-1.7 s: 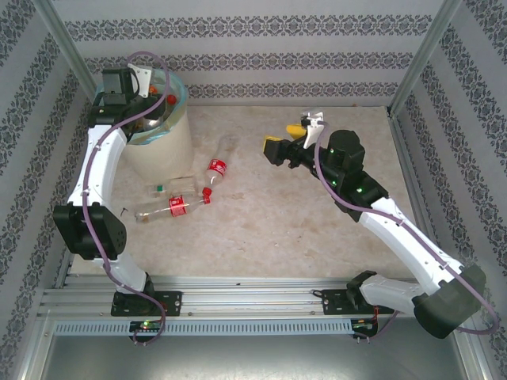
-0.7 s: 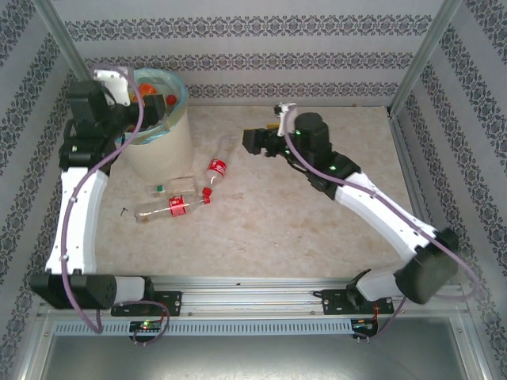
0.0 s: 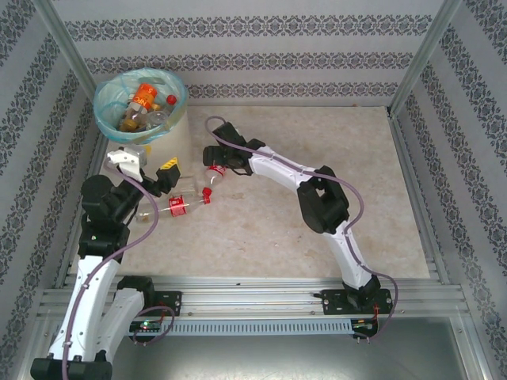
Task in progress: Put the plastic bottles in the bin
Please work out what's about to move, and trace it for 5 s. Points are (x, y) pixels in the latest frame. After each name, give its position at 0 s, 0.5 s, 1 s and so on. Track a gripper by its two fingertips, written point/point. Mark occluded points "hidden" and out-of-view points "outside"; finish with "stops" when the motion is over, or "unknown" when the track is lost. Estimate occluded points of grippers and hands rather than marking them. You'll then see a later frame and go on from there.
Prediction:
clear cola bottle with red label: (220, 162) (225, 161) (230, 161) (240, 156) (246, 147) (245, 144) (237, 145) (230, 144) (227, 144) (230, 146) (233, 149)
robot's left gripper: (152, 148)/(177, 158) (147, 146)/(175, 158) (146, 146)/(174, 157) (153, 129)/(179, 136) (191, 128)/(213, 142) (207, 131)/(218, 158) (215, 130)/(222, 157) (212, 124)/(218, 151) (212, 125)/(217, 154) (214, 128)/(219, 161) (215, 134)/(218, 168)
robot's right gripper: (210, 157)/(232, 159) (213, 164)/(235, 165) (224, 168)/(240, 169) (234, 163)/(249, 163) (235, 154)/(249, 151) (234, 153)/(245, 146) (225, 163)/(232, 153) (216, 158)/(222, 146) (214, 159)/(218, 146) (218, 163)/(223, 149) (222, 167)/(229, 153)

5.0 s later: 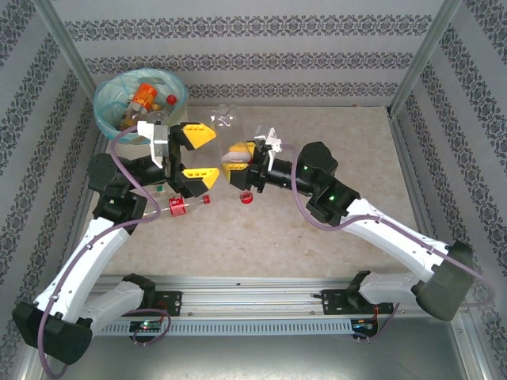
clear cola bottle with red label: (233, 149) (224, 149) (216, 150) (197, 134) (139, 65) (111, 83) (116, 103) (126, 118) (127, 121) (128, 126) hidden
robot's left gripper: (215, 134)/(219, 168) (214, 130)/(221, 160) (223, 139)/(220, 162) (206, 125)/(211, 140) (125, 43)/(145, 46) (95, 68)/(110, 68) (113, 90)/(126, 90) (123, 99)/(136, 99) (118, 99)/(144, 100) (113, 79)/(130, 79) (133, 108)/(140, 108)
robot's right gripper: (222, 167)/(228, 153) (223, 181)/(228, 164) (210, 186)/(211, 170) (216, 176)/(229, 148) (254, 147)/(279, 133) (265, 150)/(289, 138) (260, 154)/(283, 143) (257, 155)/(280, 144) (253, 152)/(276, 141) (246, 153)/(268, 143) (244, 155)/(266, 145)

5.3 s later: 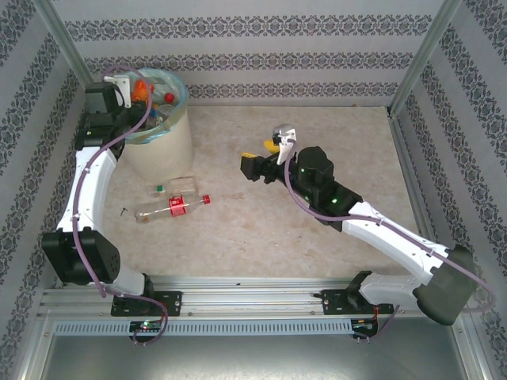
clear cola bottle with red label: (170, 208) (170, 208) (170, 208) (170, 208) (170, 208) (169, 207) (167, 214) (177, 220) (196, 213) (235, 177) (266, 144)
robot's left gripper: (130, 106)/(141, 106) (136, 104)/(147, 104) (119, 84)/(137, 83) (102, 130)/(123, 128) (102, 164)/(125, 159) (99, 166)/(124, 161) (99, 166)/(125, 160) (97, 160)/(123, 155) (137, 124)/(166, 136) (172, 96)/(197, 121) (200, 97)/(222, 117)
robot's right gripper: (242, 154)/(264, 144) (236, 151)/(258, 141) (233, 153)/(253, 142) (188, 194)/(199, 173) (180, 208)/(186, 188) (192, 215)/(196, 196) (202, 218)/(204, 207) (212, 222)/(212, 214) (233, 226)/(234, 218) (265, 213)/(269, 205) (288, 183)/(294, 179)

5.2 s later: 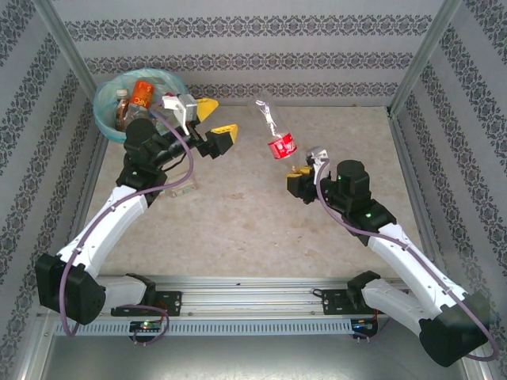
clear cola bottle with red label: (276, 132) (256, 129) (237, 127) (232, 128) (191, 91) (137, 48) (124, 84) (121, 102) (122, 106) stops
robot's left gripper: (218, 104)/(236, 126) (234, 106)/(243, 131) (242, 113)/(241, 138) (241, 120)/(238, 135) (216, 89)/(223, 104) (137, 40)/(154, 44) (116, 62)/(131, 64) (117, 87)/(129, 89) (116, 87)/(139, 91) (107, 51)/(129, 54) (122, 70)/(125, 70)
robot's right gripper: (286, 176)/(292, 172) (277, 163)/(281, 158) (251, 176)/(253, 169) (246, 179)/(248, 172) (258, 162)/(270, 149) (265, 160)/(280, 148) (259, 165)/(274, 154) (255, 164)/(269, 154) (254, 164)/(268, 153) (249, 164)/(263, 154) (245, 167)/(258, 156)

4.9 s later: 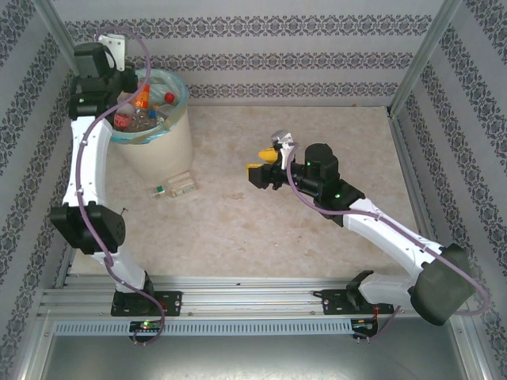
clear cola bottle with red label: (124, 106) (123, 107) (122, 108) (121, 108) (121, 107) (120, 107) (118, 108) (114, 107) (116, 101) (118, 95) (124, 94)
robot's left gripper: (124, 67)/(128, 68) (115, 70)/(116, 70) (118, 73)/(118, 73) (117, 72)/(118, 72) (120, 76)/(120, 76) (116, 74)/(129, 72) (104, 84)/(131, 82) (88, 92)/(118, 88) (99, 98)/(127, 94) (104, 92)/(122, 91) (123, 82)/(133, 84)
robot's right gripper: (245, 167)/(258, 155) (245, 167)/(258, 156) (244, 168)/(256, 157) (243, 169)/(256, 157) (241, 171)/(254, 160) (236, 167)/(248, 156) (233, 169)/(245, 157) (232, 170)/(244, 158) (232, 171)/(244, 160) stops

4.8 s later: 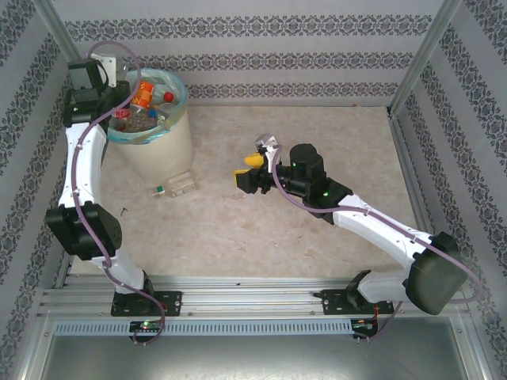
clear cola bottle with red label: (119, 93) (132, 97) (140, 102) (139, 97) stops
small clear bottle with green cap: (177, 185) (177, 185) (177, 185) (177, 185) (177, 185) (177, 185) (176, 187) (177, 193) (177, 196) (177, 194) (181, 191)
robot's left gripper: (112, 86)/(123, 87) (130, 87)/(140, 90) (129, 93)/(149, 100) (104, 85)/(141, 88) (89, 137)/(127, 130) (89, 158)/(125, 148) (89, 158)/(125, 148) (87, 159)/(124, 150) (89, 162)/(125, 153) (78, 165)/(117, 155) (71, 167)/(111, 156)
robot's right gripper: (233, 173)/(245, 162) (232, 175)/(243, 163) (231, 175)/(243, 164) (210, 173)/(221, 160) (180, 200)/(188, 182) (178, 183)/(188, 165) (174, 195)/(182, 178) (179, 218)/(185, 202) (172, 212)/(177, 191) (157, 204)/(172, 187) (159, 213)/(178, 198)

